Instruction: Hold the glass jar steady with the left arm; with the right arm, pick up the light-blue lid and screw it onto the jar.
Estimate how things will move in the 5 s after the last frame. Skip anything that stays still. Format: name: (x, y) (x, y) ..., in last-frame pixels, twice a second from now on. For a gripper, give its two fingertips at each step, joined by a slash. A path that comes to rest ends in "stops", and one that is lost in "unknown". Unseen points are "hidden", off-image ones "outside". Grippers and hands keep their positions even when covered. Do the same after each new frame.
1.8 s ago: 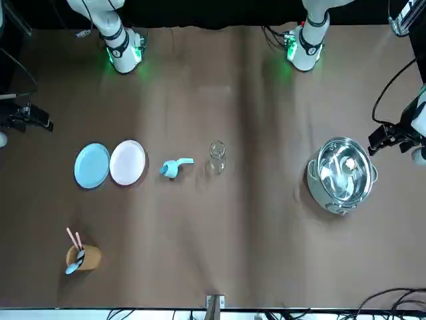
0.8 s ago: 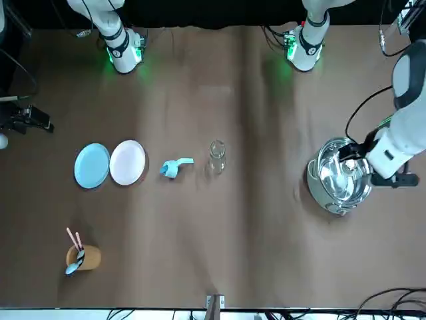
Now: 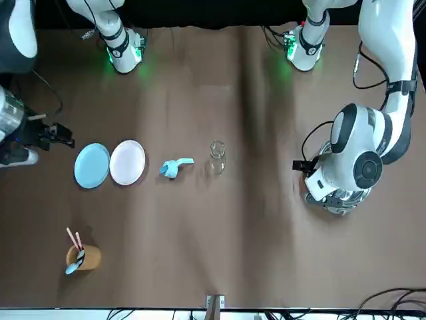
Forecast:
left gripper: (75, 141)/(73, 146) (97, 146)/(96, 150) (118, 148)/(117, 152) (134, 148)/(129, 155) (147, 156)/(136, 169) (155, 163)/(145, 176) (164, 163)/(154, 175) (171, 163)/(162, 174) (172, 163)/(163, 174) stops
right gripper: (294, 163)/(294, 169) (277, 174)/(277, 179) (263, 182)/(261, 188) (248, 183)/(247, 197) (232, 179)/(235, 207) (227, 175)/(226, 203) (231, 161)/(228, 186) (232, 148)/(229, 171) (229, 144)/(225, 166) stops

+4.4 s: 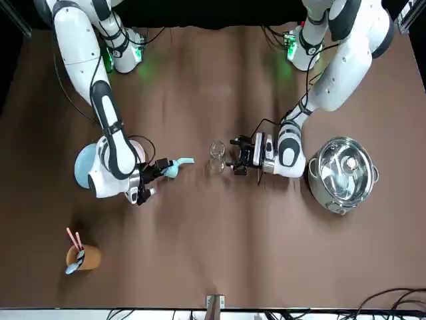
light-blue lid with strap: (174, 167) (174, 167) (174, 167) (175, 167) (172, 169) (165, 168) (156, 161) (160, 160) (173, 156) (187, 153) (201, 155)
clear glass jar: (217, 157) (217, 157) (217, 157) (216, 157) (215, 159) (214, 161) (214, 163) (214, 165) stops
left gripper: (173, 163)/(164, 173) (175, 162)/(166, 173) (176, 162)/(168, 173) (177, 162)/(169, 172) (172, 164)/(165, 174) (164, 164)/(158, 172) (156, 157)/(152, 164) (162, 157)/(157, 162) (176, 154)/(171, 159) (192, 151)/(186, 155) (208, 150)/(202, 156)
right gripper: (230, 141)/(226, 164) (229, 142)/(226, 165) (228, 142)/(225, 165) (224, 146)/(221, 169) (221, 152)/(218, 173) (218, 157)/(215, 177) (216, 160)/(212, 178) (214, 163)/(211, 181) stops

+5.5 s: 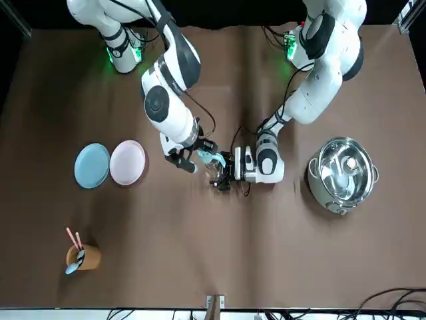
light-blue lid with strap: (209, 156) (213, 156) (216, 156) (216, 152) (216, 148) (217, 150) (218, 152) stops

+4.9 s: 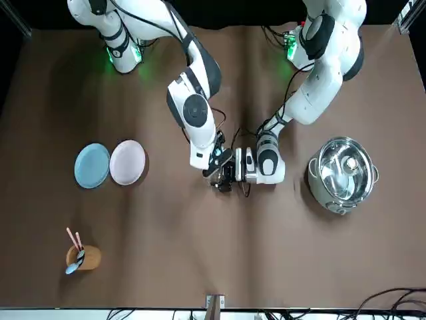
light-blue lid with strap: (218, 154) (218, 154) (218, 155) (218, 155) (216, 158) (215, 161) (214, 163) (213, 164) (211, 166) stops
left gripper: (217, 146)/(218, 158) (217, 146)/(218, 158) (217, 147)/(218, 159) (218, 147)/(217, 159) (217, 150)/(214, 162) (217, 153)/(211, 164) (216, 156)/(208, 165) (215, 158)/(206, 165) (215, 160)/(205, 166) (215, 163)/(205, 168) (215, 165)/(205, 170)

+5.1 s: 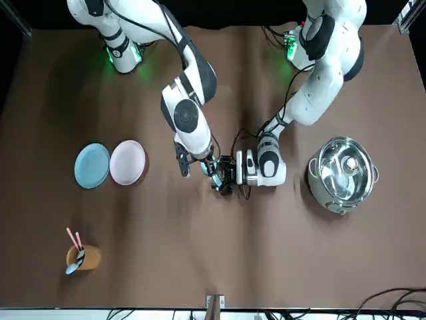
light-blue lid with strap: (210, 168) (212, 162) (212, 161) (212, 160) (213, 159) (214, 159) (215, 160) (216, 162) (218, 164) stops
left gripper: (215, 165)/(205, 170) (220, 175)/(207, 188) (220, 176)/(206, 189) (219, 175)/(206, 189) (211, 177)/(199, 189) (185, 187)/(177, 196) (157, 192)/(152, 199) (121, 184)/(117, 190) (84, 172)/(82, 178) (45, 145)/(43, 151) (42, 134)/(41, 140)
right gripper: (214, 169)/(211, 187) (214, 169)/(212, 187) (214, 169)/(212, 187) (214, 169)/(212, 187) (214, 169)/(212, 187) (214, 169)/(212, 187) (215, 169)/(212, 187) (216, 169)/(213, 187) (218, 170)/(215, 189) (225, 167)/(222, 194) (231, 169)/(228, 196)

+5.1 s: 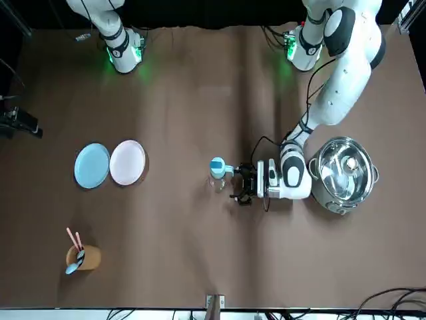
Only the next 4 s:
left gripper: (42, 131)/(41, 137) (35, 130)/(33, 136) (35, 123)/(33, 129) (36, 121)/(35, 127) (33, 122)/(31, 128) stops
right gripper: (232, 170)/(230, 196) (240, 172)/(238, 199) (250, 178)/(251, 205) (263, 184)/(267, 213) (273, 183)/(282, 211) (293, 174)/(299, 195) (314, 164)/(318, 177) (332, 148)/(334, 156) (347, 124)/(346, 131)

